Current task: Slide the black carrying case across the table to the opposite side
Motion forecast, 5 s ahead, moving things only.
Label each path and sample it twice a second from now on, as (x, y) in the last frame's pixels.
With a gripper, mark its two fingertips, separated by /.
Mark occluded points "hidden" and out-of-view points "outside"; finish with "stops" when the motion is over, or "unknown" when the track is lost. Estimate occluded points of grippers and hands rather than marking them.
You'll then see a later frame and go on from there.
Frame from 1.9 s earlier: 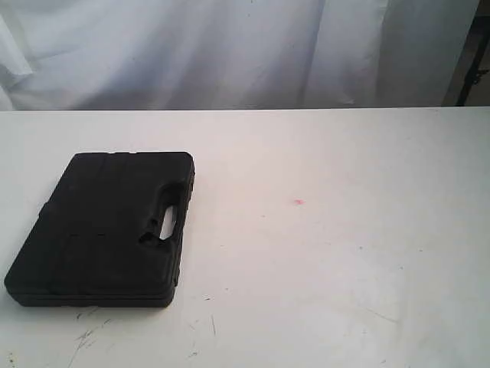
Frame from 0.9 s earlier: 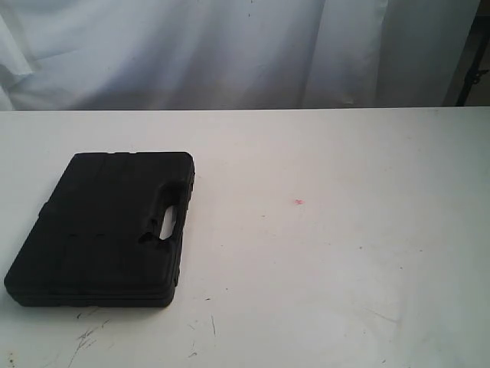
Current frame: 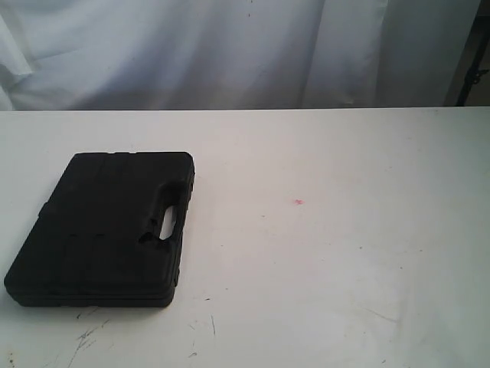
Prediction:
black carrying case: (109, 226) (109, 226) (109, 226) (109, 226) (109, 226) (109, 226) (109, 226) (109, 226) (109, 226) (128, 227) (173, 228)
robot's left gripper: outside outside (17, 164)/(17, 164) (124, 164)/(124, 164) (175, 185)/(179, 185) (174, 201)/(194, 199) (174, 210)/(194, 209) (175, 219)/(194, 217) (176, 226)/(196, 225) (189, 227)/(198, 226) (247, 229)/(256, 228)

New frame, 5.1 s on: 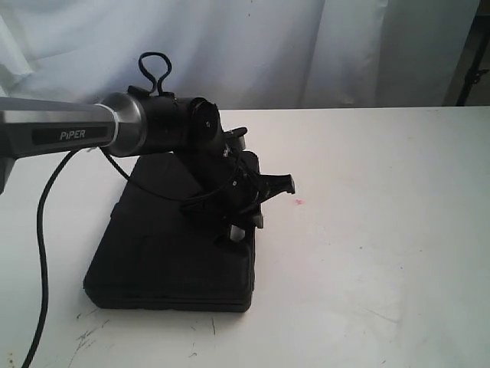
black carrying case: (183, 228) (204, 228) (231, 221) (246, 214) (255, 210) (258, 215) stops
robot's left gripper: (255, 227)/(264, 225) (277, 225)/(287, 223) (308, 217)/(318, 214) (320, 210)/(328, 208) (329, 205)/(338, 202) (324, 206)/(354, 195) (325, 181)/(354, 174) (304, 134)/(304, 134) (248, 94)/(248, 94) (194, 152)/(194, 152) (158, 195)/(158, 195)

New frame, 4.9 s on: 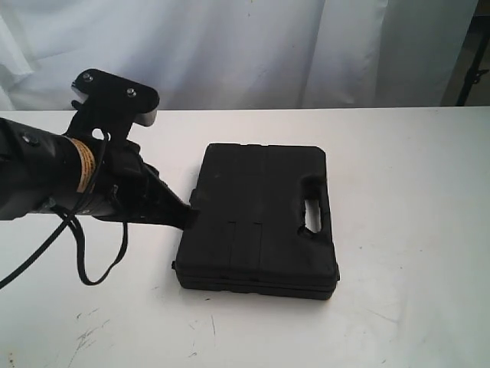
robot's left gripper: (166, 193)/(166, 193) (150, 188)/(150, 188) (94, 204)/(94, 204) outside outside outside outside outside stops

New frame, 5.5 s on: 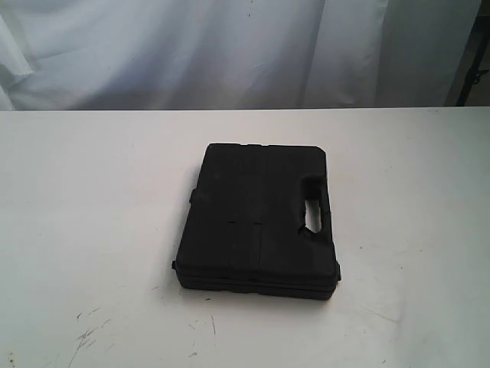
black carrying case: (259, 219) (259, 219) (259, 219) (259, 219) (259, 219) (259, 219) (259, 219) (259, 219) (261, 220) (296, 221) (345, 221)
robot's right gripper: outside outside outside outside (448, 166)/(448, 166) (352, 182)/(352, 182) (315, 190)/(338, 192) (312, 207)/(336, 207) (319, 215)/(331, 215) (346, 219)/(358, 219) (402, 213)/(414, 212)

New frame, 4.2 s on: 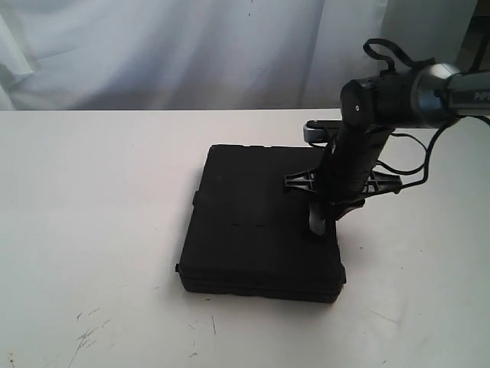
black carrying case: (263, 221) (312, 221) (361, 221) (379, 218) (384, 215) stops
robot's right gripper: (323, 218)/(334, 217) (372, 216)/(384, 215) (414, 213)/(426, 211) (434, 213)/(447, 212) (433, 206)/(445, 204) (434, 208)/(449, 206) (432, 189)/(468, 187) (461, 115)/(461, 115) outside outside outside

